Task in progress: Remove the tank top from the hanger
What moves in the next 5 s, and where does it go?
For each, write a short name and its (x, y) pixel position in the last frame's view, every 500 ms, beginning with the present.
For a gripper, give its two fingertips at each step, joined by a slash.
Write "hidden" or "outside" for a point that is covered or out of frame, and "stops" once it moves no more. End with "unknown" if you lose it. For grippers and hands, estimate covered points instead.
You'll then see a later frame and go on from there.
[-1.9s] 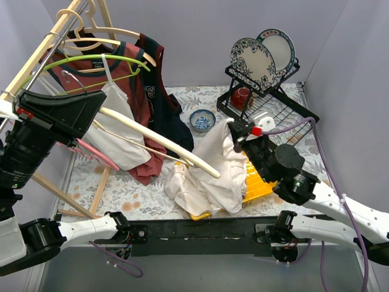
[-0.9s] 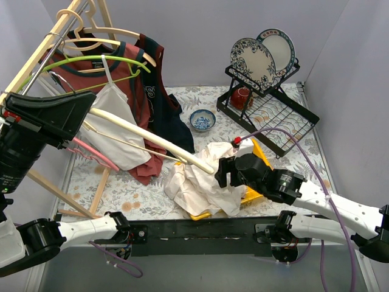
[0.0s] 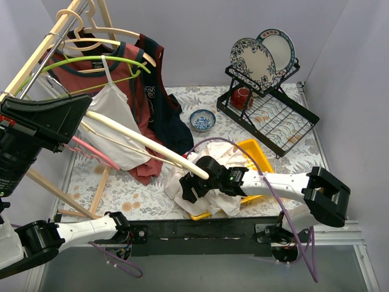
large off-white garment: (207, 180) (209, 178) (214, 176) (217, 179) (216, 181) (216, 179) stops
cream hanger with metal hook: (114, 130) (110, 131) (104, 131) (113, 127) (125, 121) (133, 116) (142, 111) (136, 112) (131, 113) (131, 115) (123, 105)
robot's left gripper: (91, 92)/(91, 92) (87, 94)/(87, 94) (79, 94)/(79, 94) (84, 93)/(84, 93) (105, 88)/(105, 88) (118, 82)/(118, 82) (138, 82)/(138, 82) (137, 88)/(138, 88) (134, 89)/(134, 89) (136, 92)/(136, 92) (111, 73)/(143, 80)
robot's right gripper: (182, 197)/(193, 187) (184, 190)/(184, 190) (202, 172)/(202, 172) (225, 176)/(225, 176) (213, 180)/(223, 175) (222, 196)/(236, 189) (229, 172)/(232, 171) (218, 172)/(234, 165) (214, 160)/(225, 143) (189, 138)/(191, 132) (184, 132)/(185, 129)

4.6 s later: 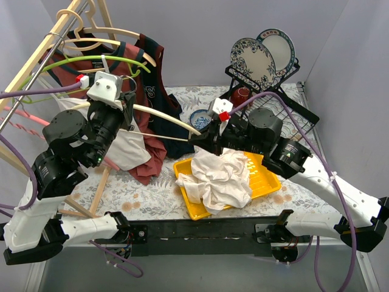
cream hanger with metal hook: (131, 116) (120, 102) (84, 98) (64, 97) (58, 98) (55, 99) (61, 101) (64, 102) (64, 101) (66, 99) (67, 98)
robot's left gripper: (135, 92)/(135, 92) (98, 67)/(127, 74) (62, 65)/(74, 82) (78, 71)/(92, 88) (77, 74)/(92, 91) (76, 74)/(99, 84) (80, 78)/(104, 87) (98, 77)/(125, 85) stops
robot's right gripper: (188, 138)/(189, 136) (179, 129)/(180, 126) (147, 122)/(148, 119) (126, 120)/(127, 117) (114, 123)/(115, 120) (121, 132)/(128, 118) (143, 96)/(153, 79) (141, 94)/(149, 75) (138, 90)/(144, 68) (137, 89)/(145, 67) (138, 86)/(146, 64)

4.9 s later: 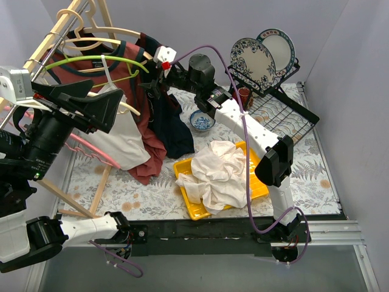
green hanger: (82, 72) (82, 73) (81, 74) (82, 75) (80, 75) (78, 73) (78, 69) (79, 70) (88, 66) (98, 71) (119, 81)
white tank top: (108, 125) (108, 125) (108, 125) (108, 126) (108, 126) (107, 126) (104, 121) (102, 120) (109, 118) (113, 120) (127, 126)
robot's left gripper: (96, 79)/(123, 87) (95, 79)/(122, 87) (95, 80)/(122, 88) (92, 83)/(119, 91) (92, 85)/(118, 93) (91, 85)/(117, 93) (71, 79)/(96, 86) (27, 75)/(47, 79) (50, 72)/(77, 74) (50, 72)/(78, 72) (95, 64)/(123, 63)
robot's right gripper: (138, 85)/(147, 63) (136, 90)/(142, 68) (134, 93)/(140, 73) (132, 98)/(136, 79) (132, 96)/(136, 80) (126, 92)/(129, 86) (125, 83)/(126, 81) (127, 82)/(128, 79) (137, 81)/(138, 78) (146, 84)/(148, 82) (173, 97)/(175, 95)

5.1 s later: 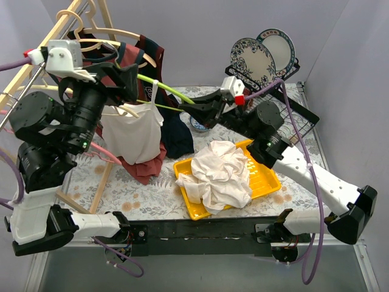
cream hanger with metal hook: (67, 99) (68, 100) (68, 104) (68, 107) (69, 111) (67, 114) (68, 114) (66, 117) (66, 118) (63, 119) (61, 120)
green hanger: (125, 83) (135, 91) (139, 100) (144, 105) (153, 109) (155, 108) (161, 103) (161, 100) (161, 100) (159, 104) (156, 104)
white tank top: (131, 128) (146, 136) (151, 142) (154, 147) (157, 149) (154, 151) (157, 148) (157, 146) (157, 146) (160, 148) (167, 151)
robot's left gripper: (109, 62)/(136, 63) (118, 66)/(141, 67) (134, 67)/(147, 69) (147, 71)/(152, 72) (153, 74)/(155, 74) (145, 69)/(146, 69) (150, 65)/(152, 65) (145, 64)/(147, 64) (145, 64)/(147, 64) (140, 67)/(142, 67) (133, 67)/(135, 67)
robot's right gripper: (180, 103)/(181, 100) (195, 112)/(197, 109) (195, 120)/(196, 117) (199, 124)/(200, 121) (211, 124)/(212, 120) (219, 127)/(230, 113) (229, 111)/(234, 97) (179, 102)/(189, 95) (176, 97)/(176, 96) (214, 92)/(214, 92) (229, 103)/(229, 103)

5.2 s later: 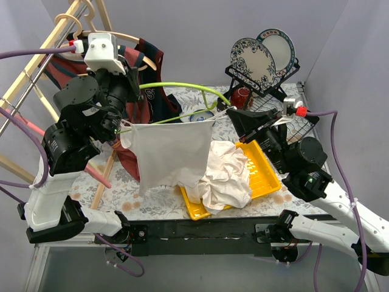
cream hanger with metal hook: (61, 120) (68, 113) (73, 109) (73, 109) (77, 109) (76, 111) (73, 114) (73, 114) (73, 114) (73, 114) (76, 111)
green hanger: (155, 105) (166, 92) (169, 98) (176, 105) (189, 99) (188, 92) (182, 92) (181, 93) (181, 93) (178, 92) (182, 87)
white tank top: (170, 152) (168, 160) (167, 164) (168, 161) (168, 162) (168, 165) (165, 171) (162, 175) (163, 175) (166, 167) (165, 165)
robot's left gripper: (133, 67)/(135, 67) (136, 59)/(137, 59) (139, 59)/(140, 59) (139, 57)/(140, 57) (165, 51)/(165, 51) (165, 49)/(166, 49) (150, 57)/(151, 57) (156, 58)/(157, 58) (155, 59)/(156, 59) (146, 56)/(147, 56) (157, 46)/(158, 45)
robot's right gripper: (227, 109)/(227, 109) (209, 122)/(209, 122) (197, 127)/(197, 127) (194, 105)/(194, 105) (184, 113)/(184, 113) (201, 109)/(201, 109) (181, 140)/(181, 140) (161, 173)/(160, 152) (133, 170)/(134, 167) (150, 137)/(150, 137) (148, 141)/(148, 141)

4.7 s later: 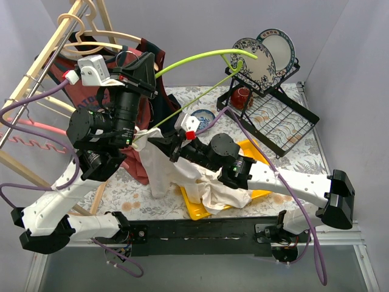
cream hanger with metal hook: (73, 113) (79, 108) (70, 117) (64, 119) (59, 121) (58, 121) (65, 118) (68, 116) (64, 118) stops
green hanger: (179, 89) (184, 85) (174, 85) (167, 101) (164, 111) (171, 104) (181, 94) (177, 90) (165, 95) (161, 100) (164, 101)
white tank top: (166, 165) (165, 166) (164, 168) (161, 170) (159, 170) (159, 170) (159, 171) (160, 169) (188, 126) (215, 129) (215, 159)
robot's left gripper: (150, 52)/(151, 52) (156, 45)/(157, 45) (147, 48)/(148, 47) (154, 68)/(155, 68) (163, 76)/(164, 77) (176, 70)/(177, 70) (177, 58)/(178, 58) (150, 51)/(151, 51) (116, 52)/(117, 53) (103, 59)/(103, 60) (112, 60)/(113, 60)
robot's right gripper: (148, 138)/(148, 138) (147, 143)/(147, 143) (145, 146)/(145, 146) (142, 150)/(142, 150) (140, 151)/(140, 151) (139, 151)/(139, 151) (139, 151)/(139, 151) (141, 149)/(141, 149) (186, 80)/(186, 80) (218, 78)/(218, 78) (217, 153)/(217, 153)

